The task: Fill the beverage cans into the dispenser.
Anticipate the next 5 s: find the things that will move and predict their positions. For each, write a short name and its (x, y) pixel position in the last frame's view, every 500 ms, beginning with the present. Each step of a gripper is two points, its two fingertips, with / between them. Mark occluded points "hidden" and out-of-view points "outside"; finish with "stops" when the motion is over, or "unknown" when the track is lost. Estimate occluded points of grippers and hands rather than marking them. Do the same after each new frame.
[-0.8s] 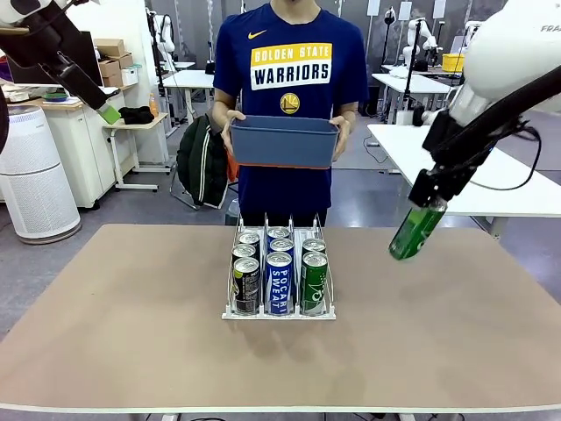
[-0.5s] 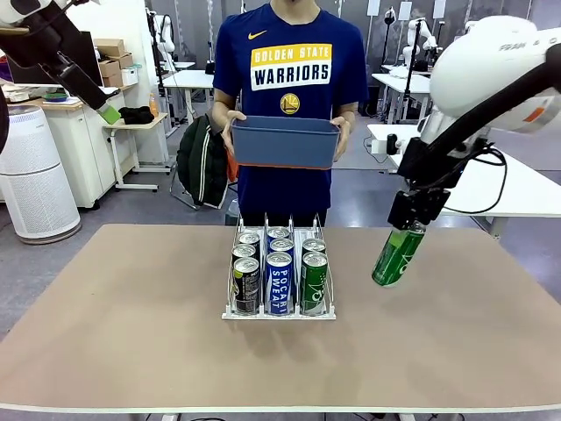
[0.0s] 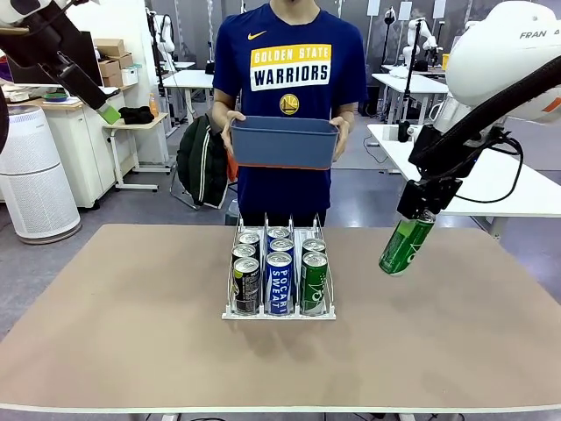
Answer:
green beverage can: (407, 244) (395, 263) (371, 268) (346, 274) (321, 279) (319, 280) (316, 282) stops
green beverage can: (313, 283) (313, 283) (313, 283) (313, 282) (313, 282) (312, 277) (311, 272) stops
green beverage can: (313, 268) (313, 268) hidden hidden hidden hidden hidden (311, 254) (311, 254) hidden hidden
robot's right gripper: (419, 231)/(402, 235) (408, 254)/(384, 257) (378, 277)/(353, 284) (348, 271)/(324, 278) (335, 264)/(312, 270) (324, 254)/(302, 261) (320, 258)/(299, 265) (322, 271)/(301, 277) (326, 268)/(298, 277) (330, 252)/(295, 262) (331, 253)/(296, 263)

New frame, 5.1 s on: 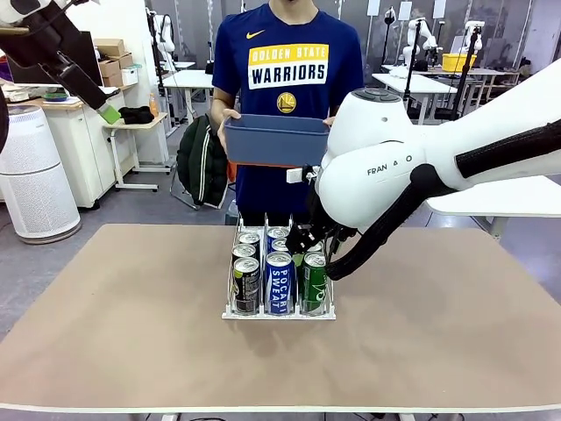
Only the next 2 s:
robot's right gripper: (331, 253)/(296, 263) (340, 216)/(314, 234) (388, 153)/(375, 169) (412, 111)/(398, 121) (412, 108)/(397, 117)

